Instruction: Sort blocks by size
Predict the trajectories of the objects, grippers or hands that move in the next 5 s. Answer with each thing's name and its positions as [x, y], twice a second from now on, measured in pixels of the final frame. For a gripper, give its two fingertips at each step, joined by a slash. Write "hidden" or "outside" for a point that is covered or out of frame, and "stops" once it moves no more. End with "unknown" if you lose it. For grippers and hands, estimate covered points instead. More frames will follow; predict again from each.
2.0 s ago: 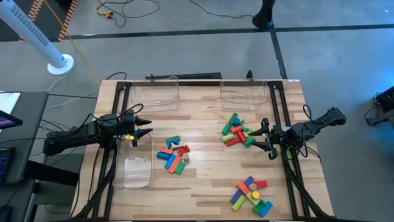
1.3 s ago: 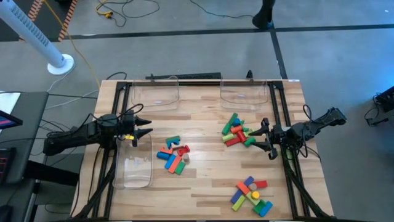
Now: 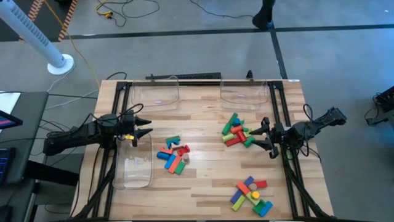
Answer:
robot's right gripper: [251, 141]/[249, 132] [251, 140]/[249, 131] [250, 139]/[249, 130] [250, 140]/[248, 131] [252, 136]/[251, 126] [259, 127]/[259, 117] [233, 126]/[235, 115] [236, 125]/[239, 116] [237, 123]/[240, 113] [235, 126]/[237, 117] [235, 126]/[238, 118]

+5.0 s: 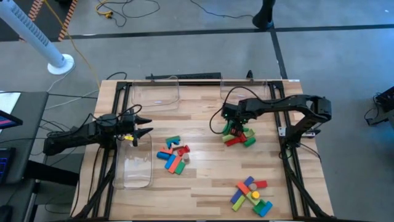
blue cylinder: hidden hidden hidden hidden hidden [201, 134] [196, 141] stops
green cylinder: [227, 129] [227, 129] [227, 129] [225, 129] [223, 128] hidden hidden [206, 128] hidden [217, 128] [218, 128]
robot's left gripper: [152, 122]/[153, 129] [152, 122]/[153, 129] [152, 122]/[153, 129] [152, 122]/[153, 129] [153, 119]/[154, 126] [163, 123]/[162, 131] [186, 128]/[183, 138] [200, 138]/[195, 148] [200, 143]/[195, 151] stops
robot's right gripper: [235, 126]/[238, 118] [236, 126]/[238, 120] [236, 126]/[238, 120] [234, 128]/[235, 122] [219, 131]/[220, 124] [201, 136]/[201, 129] [198, 144]/[197, 136] stops

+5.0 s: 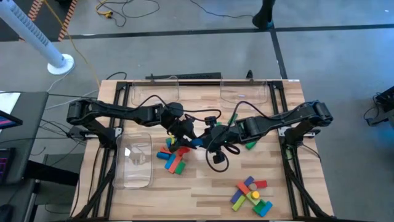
blue cylinder: [196, 142] [180, 139] [156, 142] hidden hidden [142, 163] [142, 164] [142, 161] [142, 157] [142, 153] [141, 151]
green cylinder: [218, 128] hidden [208, 128] [207, 128] hidden hidden [219, 128] stops
robot's left gripper: [198, 144]/[196, 149] [182, 138]/[181, 143] [150, 143]/[149, 148] [137, 151]/[136, 156] [138, 153]/[138, 159] [141, 152]/[141, 160] [150, 148]/[149, 156] [170, 142]/[168, 151] [176, 145]/[174, 153] [178, 143]/[177, 150] [177, 144]/[176, 150]
robot's right gripper: [200, 146]/[199, 138] [203, 142]/[202, 130] [207, 145]/[206, 133] [206, 148]/[205, 137] [206, 148]/[205, 137] [204, 150]/[203, 139] [202, 149]/[201, 138] [207, 150]/[206, 140] [212, 153]/[211, 142] [220, 156]/[220, 145] [220, 155]/[220, 145]

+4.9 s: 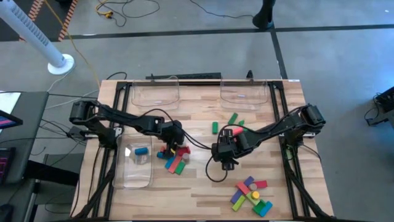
plain wooden block: [177, 147] [177, 147] [177, 147] [177, 147] hidden hidden [179, 150] [180, 149] [182, 148] [184, 148] [185, 150]
red arch block: [183, 150] [183, 150] [183, 150] [183, 150] [183, 150] [187, 150] [191, 150] stops
robot's left gripper: [177, 144]/[176, 150] [177, 144]/[176, 150] [176, 144]/[175, 150] [175, 142]/[173, 149] [181, 144]/[179, 152] [182, 146]/[180, 152] [178, 144]/[177, 149] [181, 144]/[180, 148] [185, 148]/[183, 152] [184, 152]/[181, 155] [185, 152]/[182, 155]
robot's right gripper: [220, 155]/[220, 145] [220, 155]/[220, 145] [220, 155]/[220, 145] [221, 155]/[221, 145] [220, 156]/[220, 145] [219, 156]/[219, 145] [219, 156]/[219, 145] [219, 156]/[219, 145] [209, 150]/[209, 139] [194, 152]/[192, 141] [191, 153]/[189, 142]

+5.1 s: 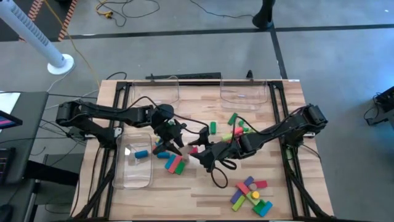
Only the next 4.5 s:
robot's left gripper: [185, 152]/[182, 155] [185, 153]/[182, 156] [185, 154]/[182, 157] [185, 154]/[182, 157] [186, 154]/[182, 157] [188, 147]/[182, 153] [182, 141]/[177, 147] [176, 144]/[171, 151] [173, 151]/[168, 157] [173, 152]/[168, 159]
robot's right gripper: [191, 154]/[189, 143] [190, 153]/[188, 143] [190, 152]/[189, 144] [190, 153]/[188, 145] [190, 153]/[188, 146] [193, 152]/[192, 145] [204, 139]/[204, 132] [218, 114]/[219, 107] [239, 91]/[243, 85] [245, 95]/[250, 90]

